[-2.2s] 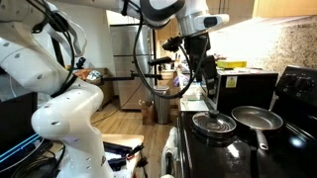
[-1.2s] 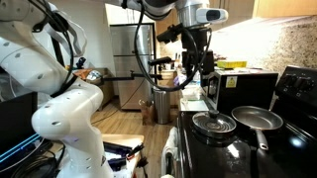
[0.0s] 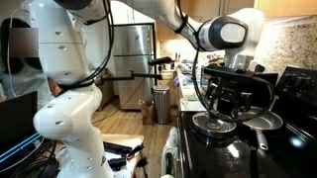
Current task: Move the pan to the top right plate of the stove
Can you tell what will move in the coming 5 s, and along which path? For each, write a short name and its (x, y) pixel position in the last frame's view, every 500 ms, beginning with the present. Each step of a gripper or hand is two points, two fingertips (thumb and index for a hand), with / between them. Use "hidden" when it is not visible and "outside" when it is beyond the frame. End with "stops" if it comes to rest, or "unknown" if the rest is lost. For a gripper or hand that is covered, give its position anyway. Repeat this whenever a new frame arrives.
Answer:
dark frying pan with long handle: (258, 120) (258, 120) (258, 120) (258, 120) (258, 122) (260, 125) (262, 126) stops
gripper: (233, 119)/(210, 110) (256, 135)/(230, 126) (267, 135)/(240, 128) (265, 137)/(239, 129) (266, 139)/(239, 132) (269, 144)/(249, 138) (282, 141)/(252, 133) (284, 140)/(254, 132) (276, 148)/(248, 138) (268, 153)/(243, 144) (260, 151)/(245, 146)

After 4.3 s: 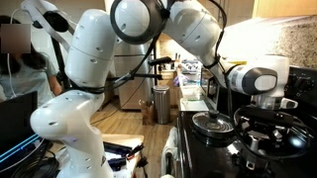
dark frying pan with long handle: (262, 127) (263, 128) (263, 129) (265, 130) (273, 132) (275, 135) (277, 136) (281, 141) (286, 146) (292, 151) (298, 155)
human hand: outside outside outside (8, 98)/(12, 103) (8, 98)/(13, 103) (9, 98)/(14, 103) (9, 98)/(14, 103) outside outside outside (21, 86)/(22, 92)
gripper: (271, 152)/(245, 142) (263, 153)/(243, 145) (256, 150)/(248, 147) (254, 152)/(253, 152) (266, 158)/(264, 157) (275, 159)/(260, 153) (278, 159)/(259, 151) (271, 157)/(263, 153) (278, 163)/(269, 159) (282, 171)/(273, 165) (274, 168)/(266, 162)

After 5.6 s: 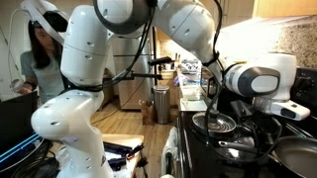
dark frying pan with long handle: (295, 155) (296, 155) (296, 162) (297, 165) (298, 169) (299, 172) (302, 172) (301, 173) (301, 174) stops
human hand: (17, 87)/(19, 92) (12, 84)/(9, 90) (8, 82)/(4, 88) (10, 83)/(7, 89) (12, 84)/(10, 90) (14, 84)/(13, 90) (16, 83)/(15, 89) (16, 83)/(15, 89) (16, 83)/(16, 89) (17, 83)/(16, 89) (19, 83)/(19, 89)
gripper: (260, 158)/(257, 154) (258, 157)/(256, 152) (254, 157)/(254, 154) (253, 156)/(254, 153) (257, 162)/(259, 159) (257, 163)/(259, 160) (265, 161)/(267, 158) (273, 161)/(276, 158) (273, 162)/(277, 161) (272, 161)/(276, 160) (272, 160)/(276, 159)

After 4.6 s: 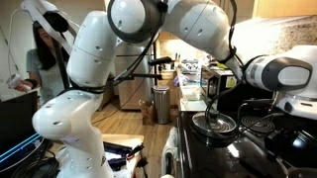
dark frying pan with long handle: (300, 175) (298, 174) (296, 173) (296, 173) (296, 173) (296, 173) (296, 173) (297, 173) (298, 172) (303, 172) (307, 173)
human hand: (17, 83)/(16, 89) (20, 82)/(20, 89) (23, 82)/(23, 89) (29, 82)/(30, 89) (33, 83)/(36, 90) (35, 85)/(38, 92) (35, 84)/(38, 91) (33, 83)/(36, 90) (31, 82)/(34, 89) (31, 82)/(34, 90) (30, 85)/(32, 93)
gripper: (272, 161)/(276, 160) (272, 159)/(278, 157) (275, 154)/(287, 149) (274, 153)/(285, 146) (262, 150)/(276, 144) (251, 152)/(267, 149) (253, 154)/(263, 152) (255, 155)/(258, 154) (262, 158)/(262, 158) (271, 156)/(271, 156) (281, 161)/(281, 161)

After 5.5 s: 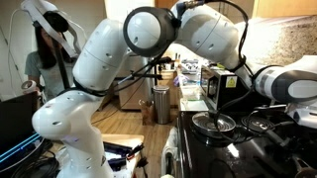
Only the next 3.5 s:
dark frying pan with long handle: (309, 174) (309, 171) (310, 168) (309, 165) (308, 162) stops
human hand: (29, 87)/(31, 94) (28, 87)/(30, 94) (26, 87)/(29, 94) (27, 86)/(30, 94) (29, 85)/(31, 93) (25, 80)/(26, 87) (21, 74)/(19, 82) (18, 70)/(14, 77)
gripper: (289, 167)/(289, 167) (296, 171)/(296, 171) (301, 175)/(301, 175) (302, 175)/(304, 175) (301, 169)/(315, 168) (295, 157)/outside (290, 130)/(302, 122) (279, 124)/(280, 114)

